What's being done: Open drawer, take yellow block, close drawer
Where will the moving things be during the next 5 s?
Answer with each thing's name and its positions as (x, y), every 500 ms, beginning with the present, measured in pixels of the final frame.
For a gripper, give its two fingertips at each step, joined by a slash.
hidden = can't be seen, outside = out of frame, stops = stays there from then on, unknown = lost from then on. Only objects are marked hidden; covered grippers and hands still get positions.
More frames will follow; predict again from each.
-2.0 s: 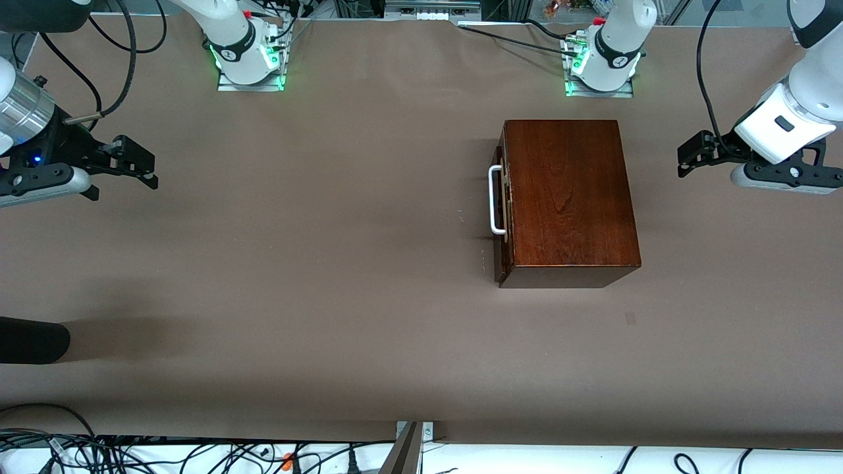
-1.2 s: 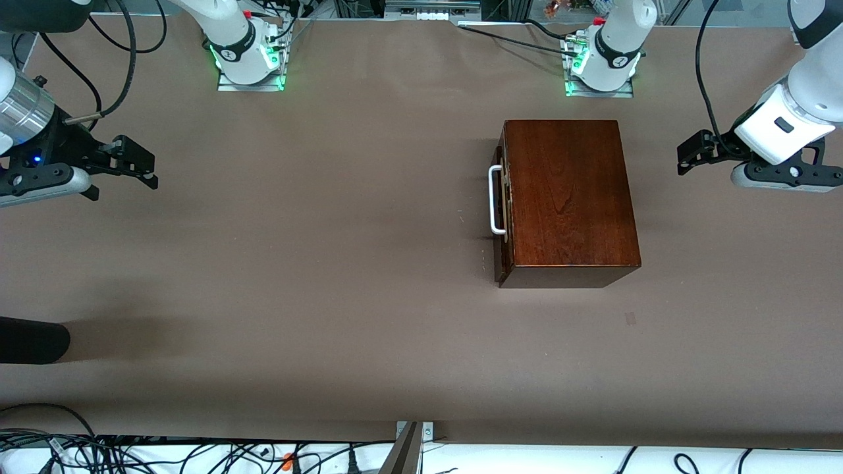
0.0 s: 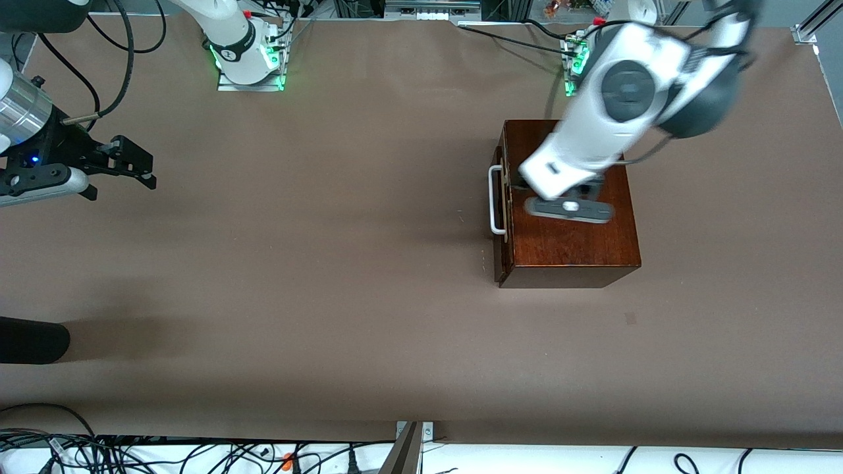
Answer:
wooden drawer with white handle: (558, 201) (558, 201) (558, 201) (558, 201) (558, 201) (558, 201) (548, 201) (538, 201) (529, 201) (519, 201) (514, 201)
yellow block: hidden hidden hidden hidden hidden hidden hidden (504, 194) (496, 194) (487, 194) (483, 194)
robot's left gripper: (523, 190)/(568, 195) (471, 192)/(512, 196) (455, 190)/(493, 194) (458, 194)/(496, 196) (460, 199)/(496, 201) (458, 202)/(493, 203) (452, 203)/(488, 202) (435, 203)/(471, 203) (421, 204)/(457, 204) (417, 203)/(454, 203) (410, 202)/(447, 202)

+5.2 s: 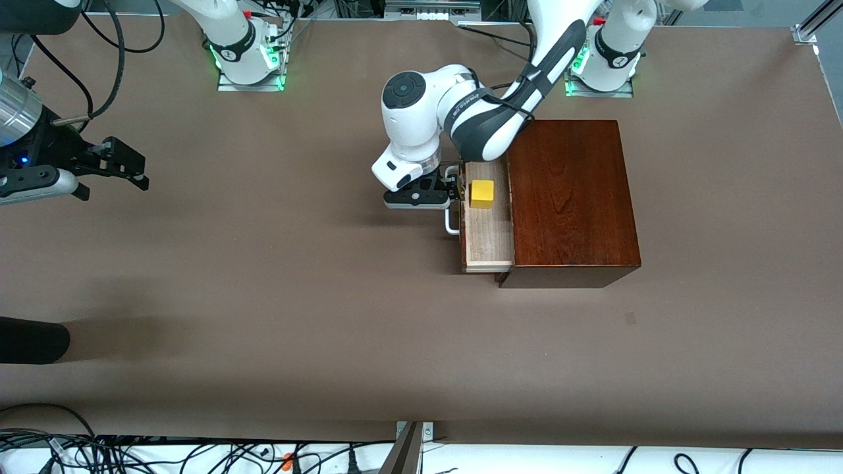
robot's left gripper: (408, 204)/(446, 204) (445, 202)/(488, 203) (569, 211)/(622, 218) (645, 206)/(699, 213) (665, 190)/(719, 193) (669, 182)/(721, 184) stops
robot's right gripper: (90, 195)/(144, 186) (96, 195)/(150, 185) (102, 195)/(156, 185) (194, 193)/(242, 175) (337, 176)/(371, 145) (434, 198)/(452, 163) (457, 198)/(465, 162) (467, 202)/(472, 167) (480, 192)/(483, 157) (483, 196)/(486, 162) (482, 208)/(484, 176)

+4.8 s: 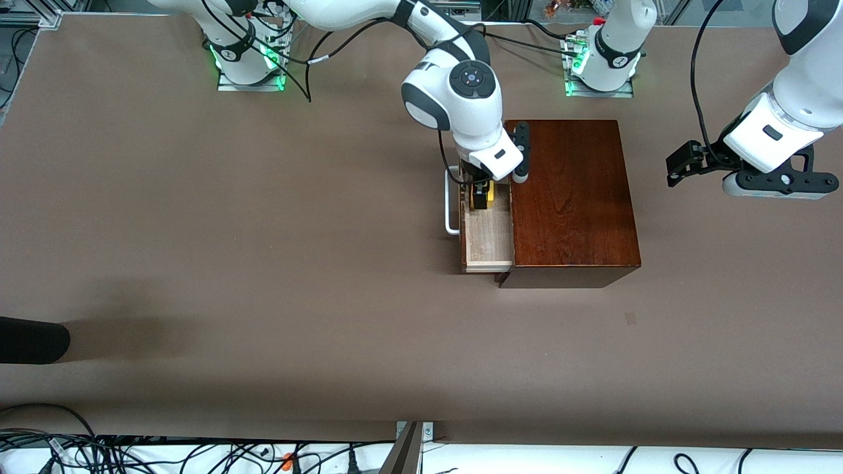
wooden drawer with white handle: (514, 201) (514, 201) (514, 201) (514, 201) (514, 201) (514, 201) (514, 201) (514, 201) (522, 201) (547, 201) (558, 201)
yellow block: (482, 194) (482, 194) (436, 199) (387, 205) (319, 219) (242, 241) (235, 251) stops
robot's left gripper: (671, 182)/(722, 184) (670, 181)/(722, 184) (670, 180)/(722, 183) (644, 170)/(694, 176) (549, 155)/(590, 176) (478, 182)/(502, 219) (428, 186)/(429, 223) (434, 181)/(429, 216) (447, 185)/(440, 219) (480, 196)/(477, 232) (485, 198)/(482, 234)
robot's right gripper: (482, 205)/(484, 171) (483, 204)/(484, 183) (489, 195)/(491, 174) (435, 187)/(446, 163) (296, 238)/(317, 215) (214, 250)/(236, 236) (219, 255)/(240, 249) (226, 255)/(246, 252) (203, 263)/(240, 258) (163, 219)/(207, 211) (120, 170)/(171, 160)

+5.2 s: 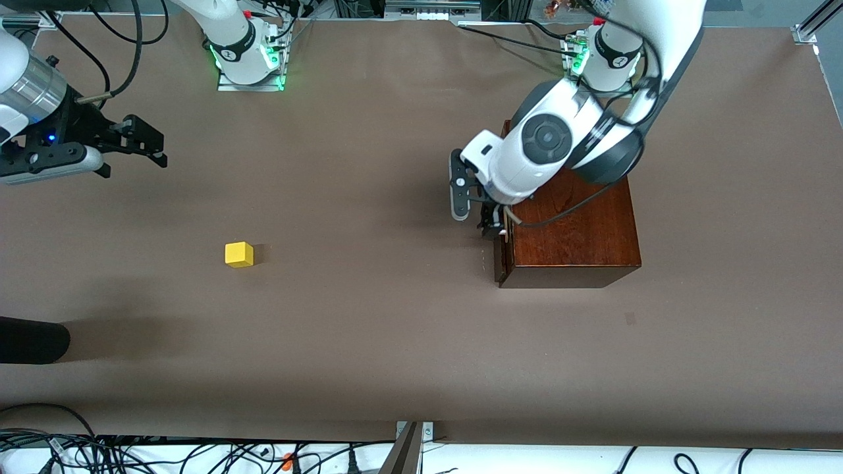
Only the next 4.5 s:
robot's left gripper: (479, 187)/(481, 226) (536, 161)/(562, 200) (629, 181)/(673, 209) (707, 182)/(767, 183) (706, 170)/(760, 172) (708, 167)/(763, 170) (707, 167)/(762, 170) (707, 167)/(762, 170) (705, 167)/(760, 170) (696, 167)/(751, 171)

